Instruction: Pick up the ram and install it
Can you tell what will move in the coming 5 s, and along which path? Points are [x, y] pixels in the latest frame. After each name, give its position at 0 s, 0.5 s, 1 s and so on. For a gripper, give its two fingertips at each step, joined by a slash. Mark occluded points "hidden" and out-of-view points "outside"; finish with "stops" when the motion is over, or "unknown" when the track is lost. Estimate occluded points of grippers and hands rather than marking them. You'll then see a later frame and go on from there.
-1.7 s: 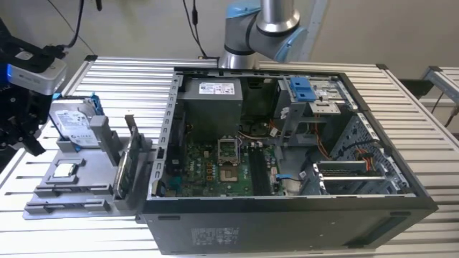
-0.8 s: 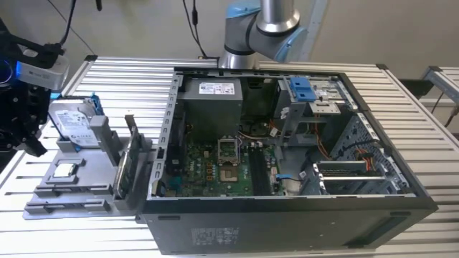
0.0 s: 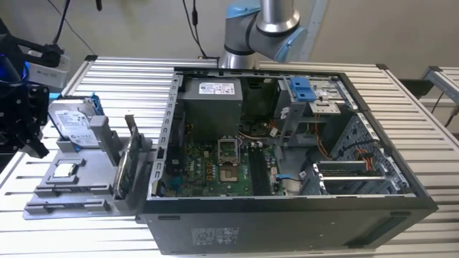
gripper: [43, 156]/[42, 156] [44, 157]/[43, 158] [44, 158]/[44, 159] [44, 159]/[44, 159] [44, 159]/[44, 159] [47, 154]/[41, 163] [50, 150]/[38, 167] [50, 150]/[38, 167] [51, 152]/[39, 169] [53, 155]/[42, 172] [55, 159]/[44, 175]

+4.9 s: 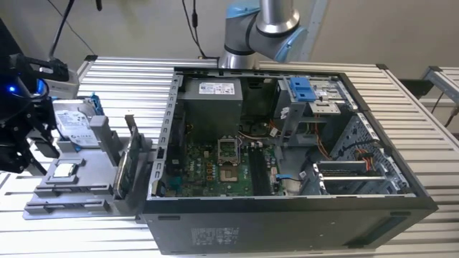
gripper: [54, 158]/[44, 175] [56, 162]/[46, 178] [56, 165]/[47, 181] [56, 167]/[47, 183] [56, 169]/[48, 186] [57, 172]/[49, 188] [59, 174]/[51, 190] [60, 176]/[52, 193] [61, 179]/[53, 195] [61, 181]/[54, 197] [62, 184]/[55, 199]

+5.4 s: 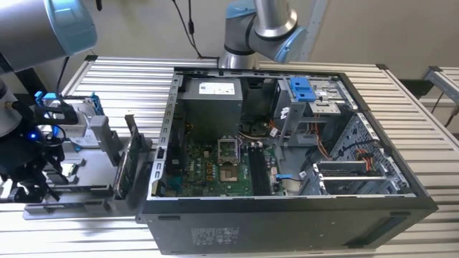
gripper: [63, 185]/[56, 201] [65, 188]/[59, 204] [66, 190]/[59, 206] [66, 192]/[60, 208] [67, 194]/[60, 210] [67, 197]/[62, 212] [68, 198]/[63, 213] stops

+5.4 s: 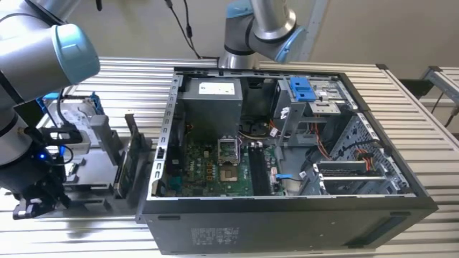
RAM stick: [66, 206] [66, 206] [66, 206] [66, 205] [65, 204] [63, 202] [62, 201] [61, 200] [59, 197] [57, 195] [55, 193]
gripper: [67, 205]/[65, 209] [66, 206]/[66, 208] [66, 206]/[66, 208] [66, 206]/[65, 208] [65, 205]/[65, 207] [64, 203]/[63, 205] [63, 202]/[62, 204] [62, 201]/[61, 203] [60, 199]/[59, 201] [58, 198]/[58, 200] [57, 196]/[56, 198]

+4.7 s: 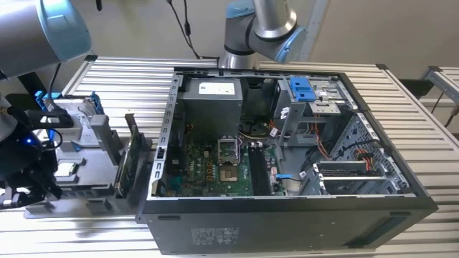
RAM stick: [56, 194] [54, 192] [53, 190] [52, 189] [51, 188] [51, 186] [50, 185] [49, 185] [48, 184] [47, 183] [46, 181]
gripper: [58, 197]/[57, 199] [56, 195]/[56, 197] [55, 193]/[54, 195] [54, 189]/[53, 191] [51, 187]/[51, 189] [49, 186]/[48, 189] [49, 186]/[48, 188] [48, 186]/[47, 188] [47, 184]/[46, 186] [46, 183]/[45, 185] [44, 181]/[43, 183]

